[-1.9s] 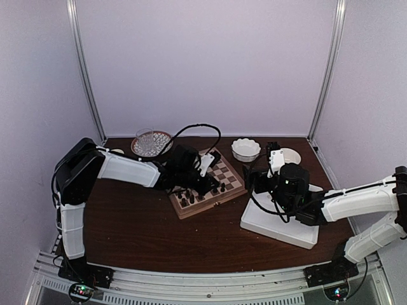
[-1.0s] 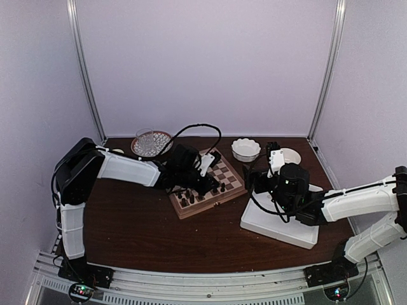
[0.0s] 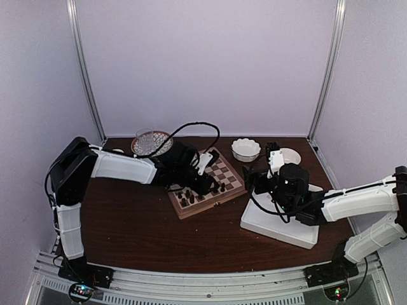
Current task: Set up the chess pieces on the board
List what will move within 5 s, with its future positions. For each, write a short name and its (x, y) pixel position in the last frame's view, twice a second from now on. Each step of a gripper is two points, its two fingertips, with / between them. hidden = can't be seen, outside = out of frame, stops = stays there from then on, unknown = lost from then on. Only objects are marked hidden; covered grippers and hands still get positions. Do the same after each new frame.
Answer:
robot's left gripper: (211, 181)/(218, 187) (187, 157)/(199, 166) (149, 175)/(171, 185) (151, 175)/(171, 185) (152, 174)/(172, 184) (152, 172)/(171, 182) (152, 172)/(171, 182) stops
robot's right gripper: (244, 167)/(269, 164) (250, 157)/(275, 154) (281, 173)/(293, 173) (284, 183)/(294, 184) (281, 183)/(290, 185) (281, 184)/(286, 184) (285, 171)/(288, 172) (298, 177)/(309, 181) (302, 187)/(311, 192) (301, 175)/(309, 182) (306, 186)/(313, 193)

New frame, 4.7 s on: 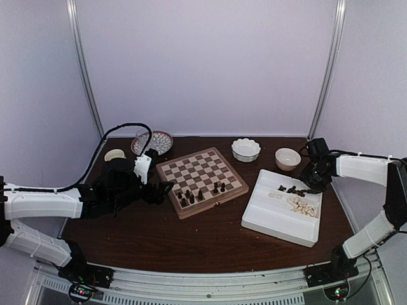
dark chess pawn: (308, 191) hidden hidden hidden (310, 194) (310, 195) (310, 195) (320, 189) (294, 177) (261, 179) (235, 192)
robot's left gripper: (154, 174)/(172, 184) (154, 174)/(173, 185) (154, 174)/(173, 185) (154, 174)/(173, 184) (154, 173)/(172, 184) (154, 173)/(172, 183) (153, 172)/(172, 183) (153, 172)/(172, 183) (153, 172)/(172, 183) (164, 175)/(180, 187) (192, 193)/(199, 204)
robot's right gripper: (304, 179)/(312, 186) (306, 190)/(313, 197) (307, 188)/(313, 194) (311, 189)/(314, 191) (311, 179)/(317, 186) (304, 189)/(314, 198) (309, 193)/(311, 194) (312, 180)/(314, 182) (295, 170)/(296, 171) (256, 187)/(257, 186) (238, 196)/(239, 194)

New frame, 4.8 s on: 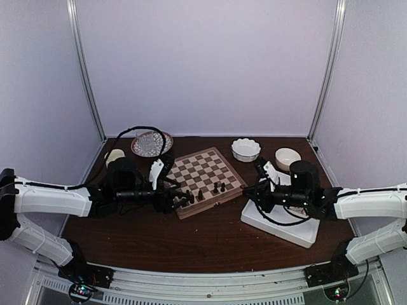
dark chess pawn: (243, 187) (226, 198) (215, 205) (215, 206) (218, 207) (219, 207) stops
robot's left gripper: (181, 186)/(190, 197) (200, 196)/(206, 207) (210, 203)/(215, 209) (216, 208)/(219, 212) (218, 209)/(219, 211) (216, 205)/(216, 206) (218, 200)/(218, 202) (218, 202)/(218, 203) stops
robot's right gripper: (243, 192)/(244, 191) (227, 208)/(228, 206) (217, 217)/(218, 215) (217, 215)/(218, 213) (216, 220)/(220, 210) (223, 219)/(231, 202) (221, 213)/(230, 197) (220, 212)/(227, 200) (220, 212)/(226, 203) (221, 211)/(224, 204) (221, 211)/(223, 206)

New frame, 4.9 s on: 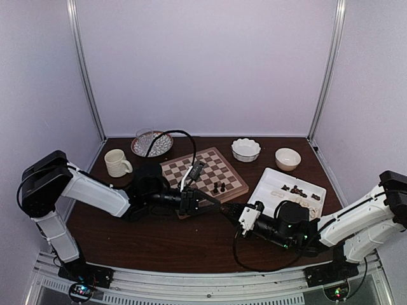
dark chess pawn: (221, 207) (220, 205) (220, 195) (214, 185) (196, 205) (191, 219) (189, 219) (187, 218) stops
robot's left gripper: (219, 204)/(219, 205) (219, 203)/(219, 206) (193, 181)/(199, 193) (175, 180)/(187, 198) (178, 195)/(185, 219) (184, 204)/(187, 225) (188, 212)/(189, 224) (188, 209)/(190, 223) (188, 212)/(188, 219) stops
robot's right gripper: (221, 212)/(224, 206) (222, 211)/(223, 208) (224, 205)/(225, 203) (221, 183)/(222, 181) (197, 214)/(198, 212) (193, 219)/(194, 218) (191, 219)/(191, 218) (191, 219)/(191, 218) (191, 218)/(192, 217) stops

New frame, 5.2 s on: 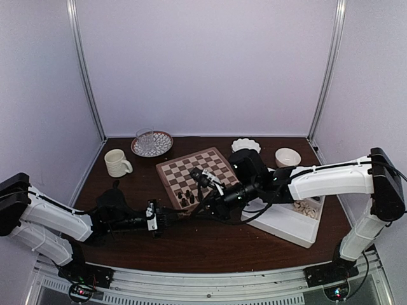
dark chess pawn: (186, 215) (186, 212) (186, 209) (185, 208) (184, 208) (184, 208) (197, 186) (203, 178) hidden hidden hidden
robot's left gripper: (188, 212)/(188, 217) (187, 210)/(188, 215) (187, 208)/(188, 213) (186, 206)/(187, 211) (186, 205)/(187, 210) (186, 206)/(187, 210) (176, 184)/(188, 211) (157, 172)/(176, 191) (154, 172)/(174, 183) (153, 177)/(173, 185) (154, 180)/(174, 187)
robot's right gripper: (192, 216)/(192, 215) (191, 215)/(192, 211) (189, 208)/(190, 206) (189, 207)/(190, 204) (189, 207)/(190, 205) (189, 208)/(190, 207) (199, 188)/(200, 187) (206, 179)/(207, 178) (209, 171)/(210, 170) (208, 176)/(209, 175) (206, 182)/(207, 181)

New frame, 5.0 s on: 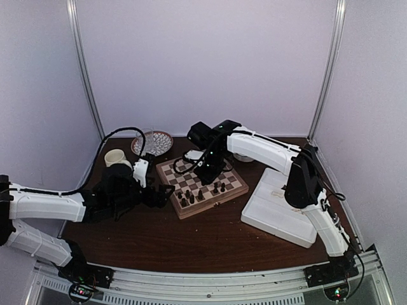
robot's left gripper: (154, 180)/(174, 187) (155, 181)/(174, 189) (155, 181)/(174, 189) (155, 180)/(173, 188) (155, 180)/(174, 188) (156, 181)/(174, 188) (156, 181)/(174, 189) (156, 181)/(174, 189) (157, 181)/(175, 189) (165, 172)/(184, 180) (187, 164)/(202, 170)
robot's right gripper: (206, 182)/(207, 181) (204, 183)/(205, 182) (200, 180)/(201, 179) (202, 179)/(203, 177) (206, 180)/(206, 179) (208, 182)/(208, 181) (208, 188)/(209, 186) (207, 189)/(209, 184) (205, 183)/(207, 177) (222, 160)/(227, 155) (260, 183)/(269, 179)

